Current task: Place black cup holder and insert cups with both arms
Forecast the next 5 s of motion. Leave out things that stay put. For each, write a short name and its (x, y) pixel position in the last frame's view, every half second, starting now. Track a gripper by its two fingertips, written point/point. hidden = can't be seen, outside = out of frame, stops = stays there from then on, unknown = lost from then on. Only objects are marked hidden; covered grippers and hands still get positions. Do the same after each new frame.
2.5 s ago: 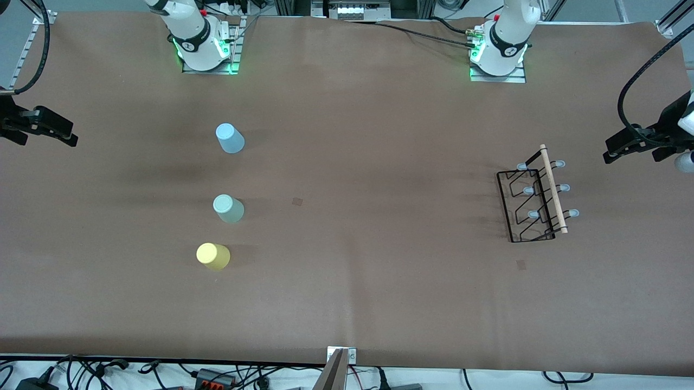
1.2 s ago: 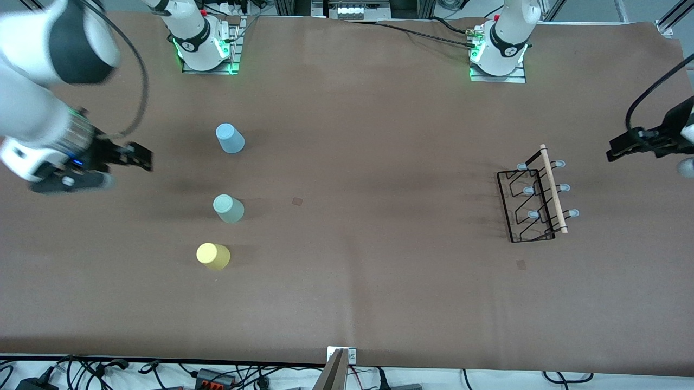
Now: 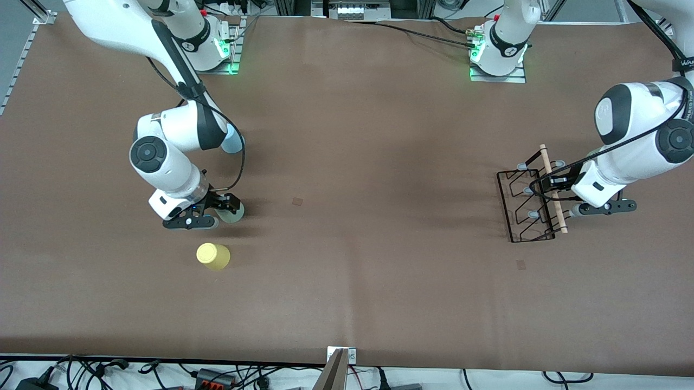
black wire cup holder with wooden handle: (536, 198) (536, 198) (535, 198) (540, 195) (532, 195) (439, 186) (399, 180) (381, 171) (374, 169) (368, 169) (368, 169)
pale green cup: (228, 208) (228, 208) (228, 208) (227, 210) (209, 207) (162, 190) (153, 187) (151, 185) (148, 178) (148, 176) (160, 169)
robot's left gripper: (544, 189)/(565, 188) (541, 187)/(557, 185) (543, 186)/(550, 186) (551, 183)/(556, 182) (544, 181)/(551, 181) (441, 170)/(447, 170) (390, 161)/(395, 161) (375, 154)/(380, 154) (369, 155)/(375, 154) (361, 155)/(373, 154) (349, 159)/(382, 156)
robot's right gripper: (203, 212)/(233, 212) (207, 206)/(236, 205) (208, 206)/(235, 205) (213, 206)/(232, 206) (193, 204)/(214, 203) (140, 184)/(166, 180) (133, 183)/(158, 179) (130, 181)/(156, 177) (127, 175)/(152, 170) (128, 174)/(153, 169) (137, 169)/(161, 164)

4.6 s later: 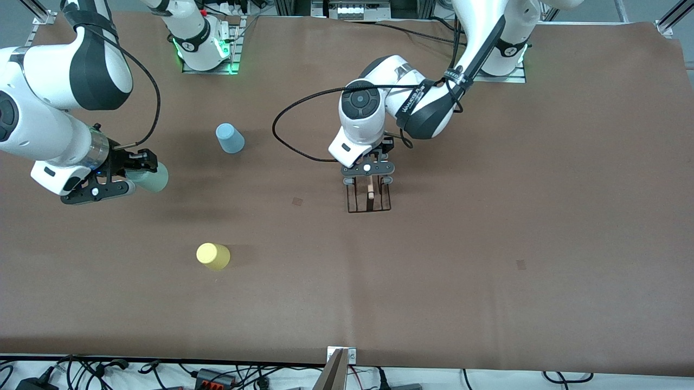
pale green cup: (149, 175) (163, 168) (236, 150) (310, 128) (329, 129) (342, 133) (345, 137) (345, 145) stops
robot's left gripper: (359, 155)/(373, 154) (350, 158)/(383, 155) (410, 167)/(447, 166) (507, 190)/(545, 190) (548, 199)/(586, 195) stops
robot's right gripper: (128, 174)/(153, 169) (142, 167)/(166, 163) (208, 144)/(233, 145) (298, 116)/(320, 121) (319, 120)/(340, 125) (330, 124)/(351, 128) (332, 126)/(356, 130) (301, 138)/(333, 142) (177, 204)/(213, 204) (176, 247)/(208, 246) (187, 256)/(218, 254)

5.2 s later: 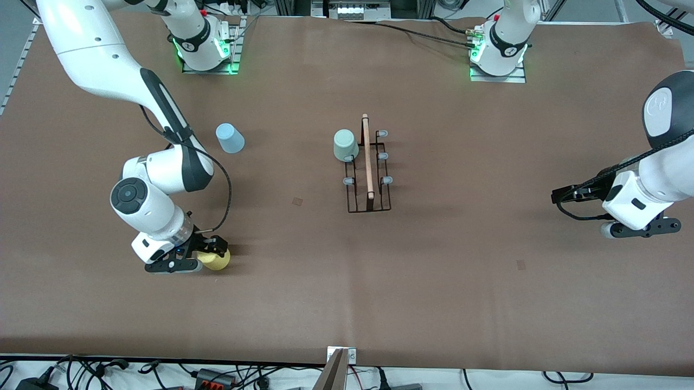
yellow cup: (214, 256) (214, 256) (220, 251) (269, 218) (329, 187) (347, 184) stops
robot's left gripper: (553, 199)/(591, 195) (553, 199)/(590, 195) (551, 198)/(588, 195) (539, 197)/(575, 194) (534, 198)/(570, 195) (530, 200)/(566, 198) (528, 200)/(564, 199) (529, 207)/(565, 205) (528, 208)/(564, 205) (530, 208)/(565, 205) (524, 205)/(561, 202)
robot's right gripper: (191, 257)/(221, 255) (196, 260)/(224, 259) (201, 260)/(221, 258) (248, 214)/(271, 215) (319, 183)/(342, 186) (333, 185)/(355, 187) (338, 183)/(361, 185) (316, 189)/(349, 194) (159, 184)/(200, 190) (17, 155)/(62, 165) (0, 140)/(47, 146)

